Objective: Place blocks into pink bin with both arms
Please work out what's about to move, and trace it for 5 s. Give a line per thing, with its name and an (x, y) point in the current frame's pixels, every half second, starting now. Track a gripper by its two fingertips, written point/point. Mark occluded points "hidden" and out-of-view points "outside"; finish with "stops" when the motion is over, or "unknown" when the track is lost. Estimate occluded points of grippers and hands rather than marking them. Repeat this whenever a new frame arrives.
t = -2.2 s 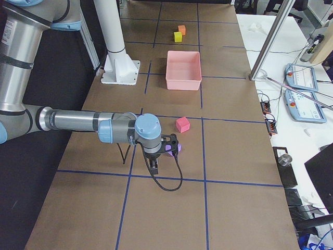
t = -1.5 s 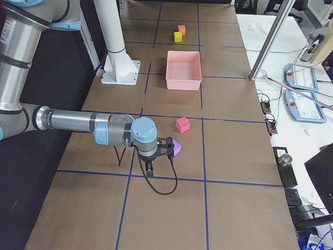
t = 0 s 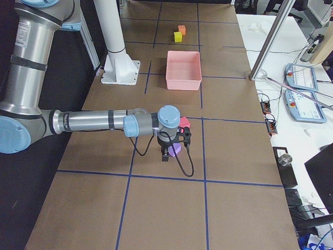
purple block: (174, 149) (174, 149) (174, 149) (174, 149) (175, 145) (179, 131) (180, 112) (179, 93) (179, 74) (182, 72) (187, 74)
robot's left gripper: outside outside outside outside outside outside (177, 5)/(176, 8) (178, 14)/(178, 17) (176, 23)/(177, 27) (176, 31)/(176, 36) (177, 35)/(177, 40)
robot's right gripper: (165, 141)/(165, 157) (175, 139)/(171, 154) (177, 138)/(171, 151) (176, 142)/(169, 153) (177, 144)/(172, 151) (182, 119)/(178, 127) (182, 85)/(178, 93) (183, 65)/(179, 72) (181, 65)/(177, 71) (180, 63)/(174, 72) (180, 64)/(174, 73)

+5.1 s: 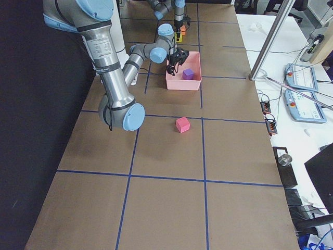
red block: (183, 124) (183, 124) (183, 124) (183, 124) (183, 124) (183, 124) (183, 124) (183, 124) (183, 122) (183, 106) (183, 89)
yellow block: (178, 37) (181, 38) (181, 44) (181, 54) (181, 64) (182, 65) (183, 65) (184, 65) (184, 65) hidden hidden
robot's left gripper: (177, 36)/(177, 41) (179, 38)/(180, 41) (182, 45)/(183, 47) (181, 54)/(182, 57) (180, 57)/(181, 60) (180, 55)/(182, 60) (180, 54)/(182, 59) (180, 53)/(182, 58) (181, 42)/(183, 46) (181, 31)/(180, 35) (182, 20)/(180, 25)
robot's right gripper: (181, 65)/(174, 75) (181, 76)/(174, 86) (177, 91)/(172, 102) (176, 102)/(171, 112) (177, 108)/(175, 119) (178, 112)/(182, 122) (181, 114)/(189, 123) (179, 118)/(187, 127) (179, 119)/(186, 128) (179, 112)/(184, 119) (181, 84)/(183, 92)

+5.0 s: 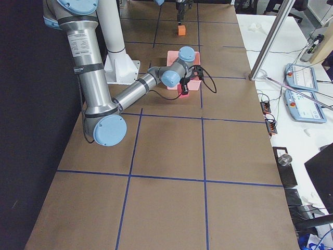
red block: (183, 91) (180, 80) (178, 77) (178, 76) (180, 77) hidden hidden hidden hidden hidden hidden
orange block: (182, 30) (182, 30) (182, 30) (182, 30) (182, 30) (184, 32) (187, 33) (189, 34) hidden hidden hidden
robot's left gripper: (182, 20)/(180, 26) (184, 16)/(182, 21) (184, 17)/(183, 22) (182, 21)/(184, 26) (179, 28)/(180, 33) (180, 31)/(180, 34) (186, 30)/(187, 32) (183, 38)/(184, 40) (175, 54)/(175, 57) (175, 50)/(175, 53) (180, 36)/(180, 40)
robot's right gripper: (181, 87)/(184, 95) (177, 67)/(177, 74) (178, 65)/(177, 74) (179, 66)/(177, 76) (178, 79)/(176, 89) (178, 84)/(176, 96) (179, 92)/(178, 105) (176, 110)/(176, 124) (176, 116)/(176, 131) (176, 116)/(176, 131) (177, 119)/(176, 135)

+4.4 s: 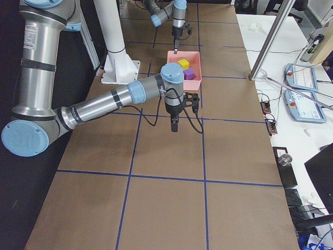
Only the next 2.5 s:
robot's left gripper: (174, 51)/(175, 55) (180, 38)/(180, 41) (185, 18)/(183, 22) outside/(185, 2) outside outside
robot's right gripper: (176, 116)/(176, 131) (176, 118)/(176, 134) (177, 128)/(177, 144) (177, 138)/(178, 155) (173, 144)/(174, 161) (170, 149)/(172, 167)

